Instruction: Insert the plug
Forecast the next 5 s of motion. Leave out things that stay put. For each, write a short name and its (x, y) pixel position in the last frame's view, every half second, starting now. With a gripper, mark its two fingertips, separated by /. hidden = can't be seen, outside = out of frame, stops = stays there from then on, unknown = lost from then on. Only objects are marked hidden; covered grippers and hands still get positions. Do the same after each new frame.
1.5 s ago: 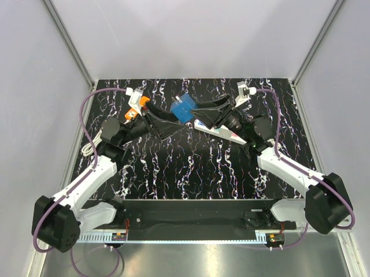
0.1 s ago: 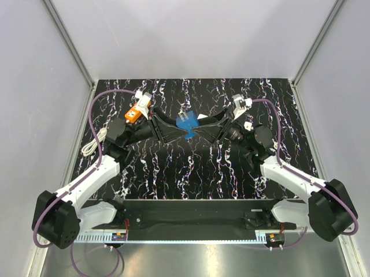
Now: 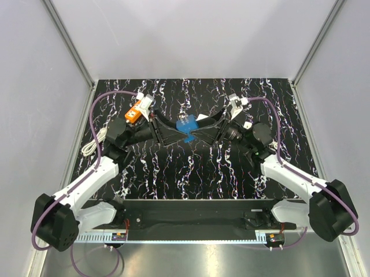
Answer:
blue cube plug adapter: (187, 128) (187, 141) (187, 154) (187, 154) (187, 151) (186, 137) (186, 116) (186, 109) (184, 109) (184, 111) (150, 88)
robot's left gripper: (187, 129)/(188, 135) (185, 146)/(185, 153) (185, 152)/(185, 159) (185, 152)/(185, 159) (185, 153)/(186, 159) (182, 131)/(186, 142) (179, 111)/(178, 124) (184, 107)/(181, 119) (184, 106)/(185, 112) (185, 108)/(186, 113) (146, 83)/(158, 86)
robot's right gripper: (191, 131)/(193, 123) (190, 143)/(190, 132) (192, 156)/(192, 146) (190, 152)/(191, 146) (189, 153)/(190, 148) (188, 137)/(191, 131) (192, 117)/(190, 109) (194, 110)/(191, 103) (189, 109)/(187, 104) (190, 112)/(189, 107) (218, 133)/(218, 120)

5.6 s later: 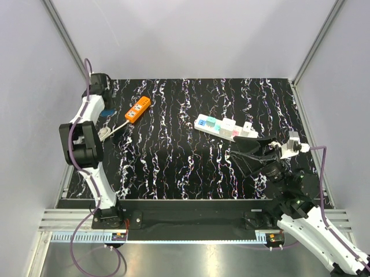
blue cube plug adapter: (108, 110) (117, 115) (128, 123) (142, 134) (137, 130) (116, 131) (117, 142) (120, 149) (135, 128) (140, 131) hidden
orange power strip: (138, 109) (138, 109) (152, 121) (167, 138) (171, 145) (171, 145) (171, 148) (171, 150) (164, 139) (161, 136) (161, 136)
white bundled power cord: (97, 141) (97, 141) (102, 137) (114, 141) (119, 143) (119, 143) (120, 152) (121, 164) stops
robot's left gripper: (101, 110)/(112, 108) (112, 115)/(123, 114) (123, 123)/(134, 122) (138, 136)/(150, 136) (131, 128)/(143, 127) (110, 132)/(122, 130) (113, 144)/(125, 141) (113, 150)/(125, 147) (132, 121)/(144, 126) (146, 120)/(149, 133) (151, 126)/(150, 138)
robot's right gripper: (230, 150)/(234, 136) (225, 150)/(231, 137) (224, 149)/(230, 137) (222, 147)/(230, 139) (208, 146)/(210, 146) (183, 151)/(183, 151) (181, 155)/(181, 155) (182, 153)/(182, 153) (175, 130)/(175, 130) (179, 136)/(179, 136) (200, 139)/(201, 138)

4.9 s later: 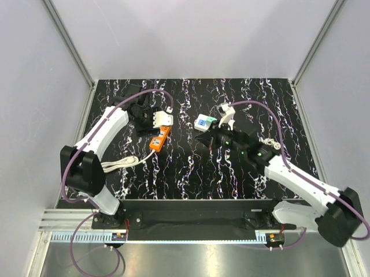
robot's left gripper: (151, 123)/(150, 135) (151, 131)/(149, 142) (152, 131)/(149, 142) (152, 131)/(150, 143) (153, 133)/(150, 144) (153, 133)/(149, 144) (154, 133)/(150, 144) (156, 133)/(151, 143) (157, 134)/(152, 144) (158, 136)/(153, 145) (163, 133)/(156, 149)
robot's right gripper: (196, 137)/(197, 136) (213, 139)/(216, 138) (225, 141)/(232, 139) (226, 143)/(238, 139) (226, 143)/(239, 139) (227, 143)/(240, 139) (229, 144)/(243, 139) (230, 145)/(244, 140) (231, 146)/(245, 140) stops

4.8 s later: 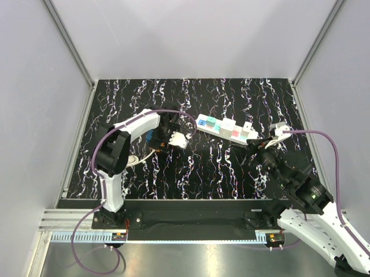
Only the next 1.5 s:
robot's left gripper: (162, 134)/(155, 149) (165, 123)/(160, 141) (174, 99)/(184, 122) (166, 121)/(181, 135)

